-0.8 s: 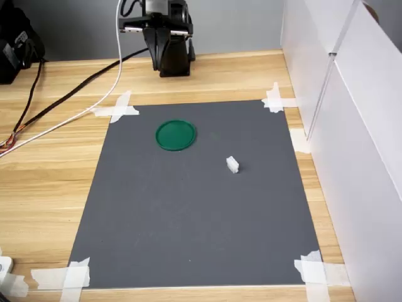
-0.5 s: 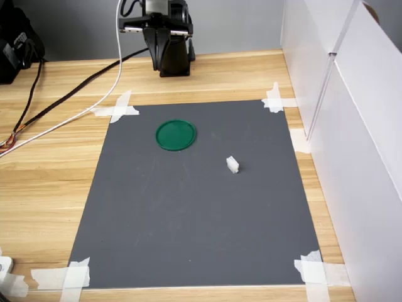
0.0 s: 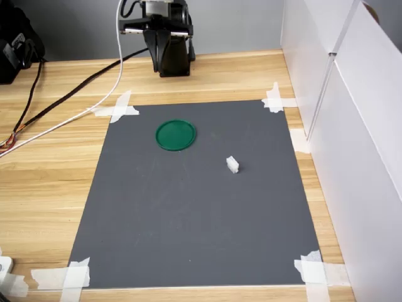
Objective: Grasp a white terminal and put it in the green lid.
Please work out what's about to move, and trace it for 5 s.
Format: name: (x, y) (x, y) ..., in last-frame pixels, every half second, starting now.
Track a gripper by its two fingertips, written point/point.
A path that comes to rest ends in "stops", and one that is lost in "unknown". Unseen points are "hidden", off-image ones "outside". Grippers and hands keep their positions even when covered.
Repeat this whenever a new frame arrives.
gripper: (158, 72)/(158, 72) (156, 71)/(156, 71) (167, 88)/(167, 88) (181, 88)/(181, 88) (219, 93)/(203, 103) (228, 95)/(200, 112) (234, 106)/(210, 128) (243, 120)/(222, 143) (240, 137)/(221, 159) (237, 147)/(219, 170) (239, 153)/(221, 175)

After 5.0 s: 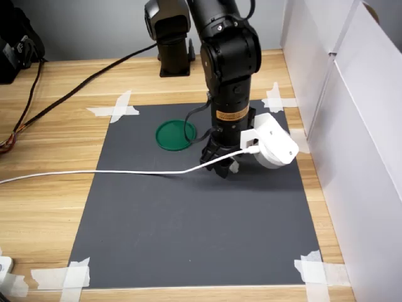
white terminal: (232, 165) (233, 165) (234, 165) (234, 157) (190, 125) (177, 106) (176, 118) (174, 121) (173, 124) stops
gripper: (239, 153)/(221, 175) (236, 158)/(224, 173) (234, 162)/(230, 167) (233, 152)/(229, 157) (191, 123)/(186, 126) (178, 104)/(174, 108) (177, 116)/(173, 120) (176, 122)/(172, 127) (183, 119)/(166, 134) (176, 106)/(174, 107) (153, 48)/(153, 48)

